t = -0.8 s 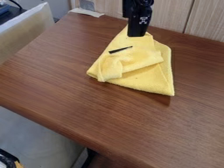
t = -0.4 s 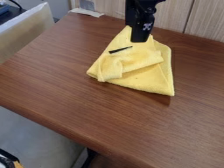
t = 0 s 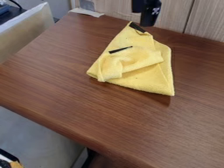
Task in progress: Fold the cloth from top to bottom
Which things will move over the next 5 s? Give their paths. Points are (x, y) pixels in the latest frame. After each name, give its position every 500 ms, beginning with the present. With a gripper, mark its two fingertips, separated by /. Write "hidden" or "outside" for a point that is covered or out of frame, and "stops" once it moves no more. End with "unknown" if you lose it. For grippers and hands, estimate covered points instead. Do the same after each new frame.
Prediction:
yellow cloth: (135, 62) (135, 63) (135, 63) (135, 63) (135, 61) (135, 54) (134, 56) (134, 60) (133, 64) stops
black robot gripper: (147, 26)/(137, 12) (146, 29)/(138, 19) (144, 32)/(139, 25) (143, 35)/(139, 31) (140, 30)/(138, 27) (138, 15)/(136, 12) (137, 26)/(135, 22) (136, 45)/(133, 40) (134, 65)/(131, 58) (135, 63)/(130, 49) (136, 54)/(130, 33)

